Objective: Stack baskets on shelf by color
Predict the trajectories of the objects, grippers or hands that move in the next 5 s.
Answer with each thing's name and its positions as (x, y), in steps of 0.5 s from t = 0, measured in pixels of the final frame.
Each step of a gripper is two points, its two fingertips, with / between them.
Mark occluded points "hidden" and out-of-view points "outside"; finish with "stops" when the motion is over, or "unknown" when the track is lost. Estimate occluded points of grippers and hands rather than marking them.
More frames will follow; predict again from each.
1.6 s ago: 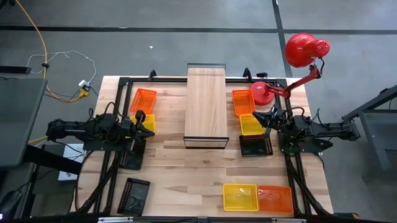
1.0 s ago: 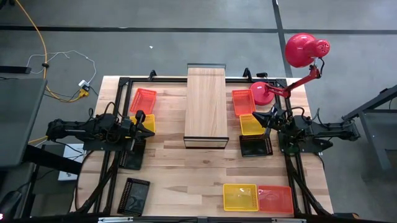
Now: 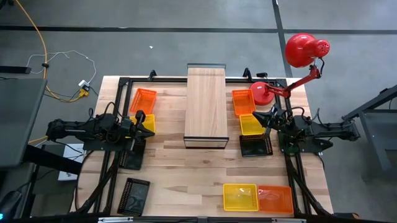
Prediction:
orange plastic basket: (244, 102) (244, 102) (244, 102) (244, 102) (244, 102) (244, 101) (244, 98) (244, 95) (241, 91) (224, 105) (207, 120)
robot's right gripper: (252, 113)/(252, 113) (252, 113)/(252, 113) (258, 110)/(258, 110) (245, 107)/(249, 104) (249, 105)/(257, 103) (249, 105)/(257, 104) (252, 103)/(255, 103) (253, 96)/(254, 96) (251, 90)/(251, 90) (230, 98)/(230, 98) (212, 108)/(212, 108)

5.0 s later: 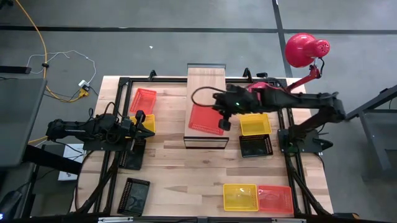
robot's right gripper: (212, 108)/(212, 108) (209, 114)/(209, 114) (210, 112)/(210, 112) (208, 110)/(209, 104) (203, 98)/(204, 96) (199, 98)/(199, 97) (198, 104)/(198, 104) (196, 110)/(196, 110) (205, 102)/(205, 102) (232, 119)/(232, 119) (241, 118)/(241, 118)

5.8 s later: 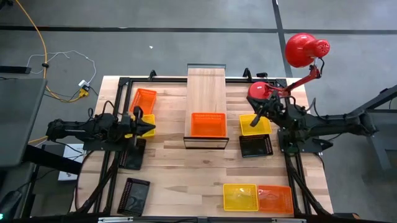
orange plastic basket: (143, 102) (143, 102) (143, 102) (143, 102) (143, 101) (144, 101) (148, 91) (170, 99) (196, 113) (209, 121) (207, 121)
robot's left gripper: (156, 126)/(156, 127) (156, 116)/(157, 119) (149, 98)/(156, 103) (149, 99)/(157, 102) (152, 102)/(160, 104) (152, 103)/(153, 104) (156, 94)/(156, 94) (173, 94)/(173, 94) (202, 129)/(202, 129) (210, 130)/(210, 130) (207, 132)/(207, 132)

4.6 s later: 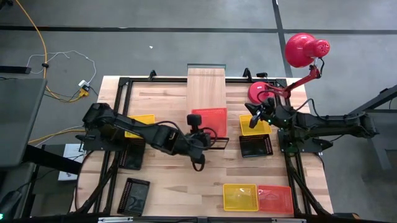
robot's left gripper: (210, 133)/(210, 133) (207, 133)/(207, 133) (208, 132)/(208, 136) (203, 124)/(203, 134) (182, 125)/(183, 136) (166, 124)/(167, 134) (169, 129)/(169, 138) (171, 131)/(172, 139) stops
robot's right gripper: (245, 104)/(245, 104) (245, 105)/(245, 105) (245, 104)/(245, 104) (244, 105)/(244, 105) (241, 115)/(241, 115) (243, 135)/(242, 127) (247, 164)/(248, 157) (260, 176)/(263, 169) (269, 189)/(271, 181) (272, 193)/(274, 185) (277, 186)/(277, 185)

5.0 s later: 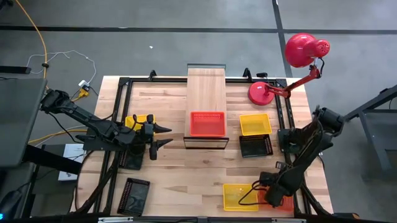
orange plastic basket: (275, 198) (253, 179) (227, 154) (207, 128) (209, 120) (212, 121) (211, 122) stops
robot's left gripper: (172, 131)/(173, 139) (172, 130)/(173, 139) (172, 135)/(172, 143) (169, 144)/(168, 153) (167, 145)/(166, 154) (167, 144)/(166, 153) (167, 144)/(166, 153) (167, 143)/(167, 152) (167, 143)/(167, 152) (167, 142)/(167, 151) (166, 129)/(168, 137)
robot's right gripper: (277, 186)/(277, 185) (272, 176)/(272, 176) (233, 138)/(233, 138) (209, 114)/(209, 114) (214, 110)/(214, 110) (215, 110)/(215, 110) (214, 113)/(214, 113) (213, 115)/(213, 109) (216, 112)/(216, 108) (214, 113)/(214, 113) (204, 103)/(204, 103)

